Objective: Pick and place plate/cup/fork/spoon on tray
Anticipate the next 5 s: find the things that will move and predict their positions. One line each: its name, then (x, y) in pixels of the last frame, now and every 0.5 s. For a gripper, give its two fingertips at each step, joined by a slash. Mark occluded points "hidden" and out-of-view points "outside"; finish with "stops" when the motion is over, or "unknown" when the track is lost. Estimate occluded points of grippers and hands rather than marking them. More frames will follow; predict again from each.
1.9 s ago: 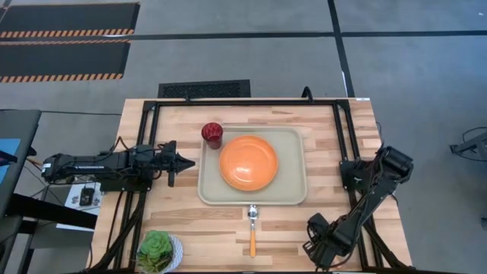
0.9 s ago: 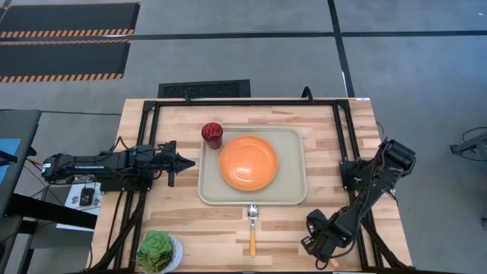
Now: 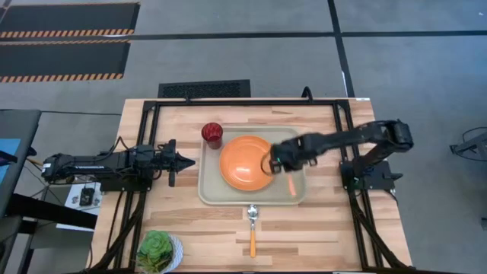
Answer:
fork with orange handle: (288, 172) (294, 163) stops
robot's right gripper: (286, 170)/(288, 169) (291, 160)/(293, 160) (295, 161)/(296, 161) (294, 161)/(297, 161) (294, 160)/(297, 160) (293, 160)/(296, 160) (293, 160)/(296, 160) (292, 160)/(298, 160) (292, 160)/(299, 160) (289, 157)/(296, 157) (291, 158)/(294, 157)

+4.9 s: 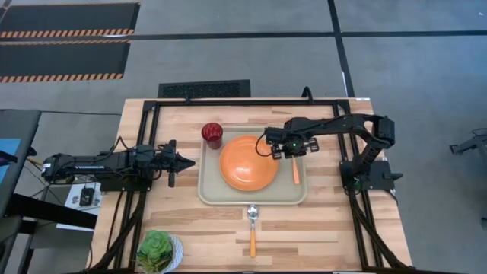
spoon with orange handle: (253, 231) (253, 231) (253, 231) (253, 231) (252, 231) (252, 231) (250, 231) (238, 216) (236, 201) stops
robot's left gripper: (195, 164)/(195, 164) (195, 164)/(195, 164) (195, 163)/(195, 163) (195, 164)/(195, 164) (196, 167)/(196, 167) (196, 167)/(196, 167) (196, 167)/(196, 167) (193, 179)/(192, 182) (194, 186)/(192, 193) stops
robot's right gripper: (292, 156)/(296, 155) (281, 177)/(282, 177) (266, 187)/(267, 186) (241, 205)/(241, 205) (241, 234)/(244, 231) (247, 241)/(255, 238) (248, 237)/(252, 235) (238, 220)/(239, 218) (225, 204)/(226, 204) (225, 210)/(229, 207) (231, 215)/(240, 210)

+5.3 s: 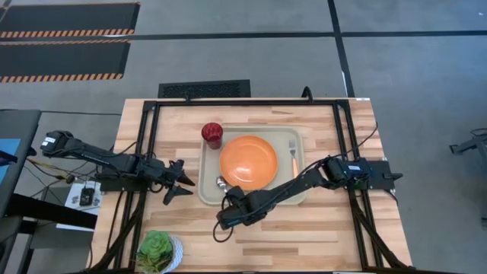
spoon with orange handle: (237, 199) (237, 197) (236, 197) (233, 199) (225, 201) (218, 200) (217, 200) (216, 201) (215, 201) (214, 195) (212, 189)
robot's right gripper: (231, 212)/(239, 207) (230, 212)/(238, 208) (231, 211)/(236, 208) (231, 212)/(235, 210) (228, 215)/(231, 212) (225, 209)/(228, 205) (227, 208)/(229, 204) (225, 208)/(226, 203) (225, 207)/(226, 203) (224, 209)/(227, 200) (228, 215)/(233, 201)

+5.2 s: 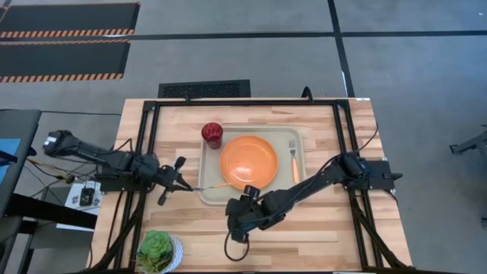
spoon with orange handle: (212, 187) (217, 185) (223, 187) (225, 189) (227, 191) (228, 193) (229, 194) (230, 195) (231, 196) stops
robot's left gripper: (193, 190)/(193, 190) (197, 189)/(197, 189) (201, 191)/(201, 191) (202, 191)/(202, 191) (205, 192)/(205, 192) (209, 194)/(209, 194) (208, 194)/(208, 194) (210, 194)/(210, 194) stops
robot's right gripper: (232, 218)/(236, 205) (247, 209)/(247, 208) (237, 205)/(239, 197) (229, 197)/(231, 185) (229, 198)/(231, 186) (232, 200)/(234, 190) (233, 199)/(234, 193) (234, 201)/(235, 191) stops

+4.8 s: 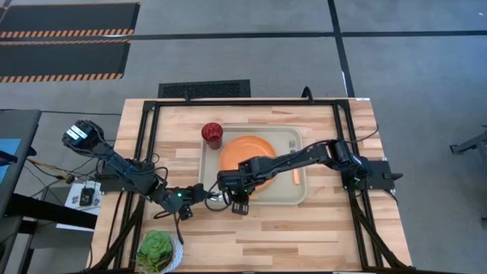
spoon with orange handle: (233, 197) (235, 198) (235, 199) (239, 195) (243, 191) (253, 185) (273, 177) (282, 167) (282, 163) stops
robot's left gripper: (212, 195)/(212, 195) (214, 197)/(214, 197) (213, 196)/(213, 196) (211, 195)/(210, 197) (202, 187)/(201, 193) (193, 181)/(193, 182) (192, 178)/(192, 179) stops
robot's right gripper: (236, 201)/(238, 194) (237, 201)/(238, 193) (236, 200)/(237, 197) (235, 198)/(236, 195) (242, 193)/(243, 190) (250, 191)/(251, 189) (271, 181)/(273, 180) (282, 167)/(284, 167) stops

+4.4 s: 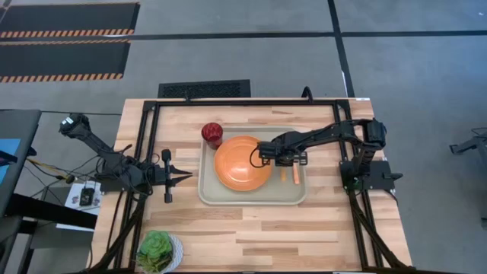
robot's right gripper: (282, 162)/(283, 162) (282, 165)/(284, 165) (281, 164)/(285, 164) (279, 164)/(287, 164) (275, 161)/(283, 162) (277, 158)/(285, 158) (261, 154)/(261, 154) (258, 164)/(259, 163) (262, 165)/(262, 165) (268, 166)/(269, 165) (271, 164)/(272, 164)

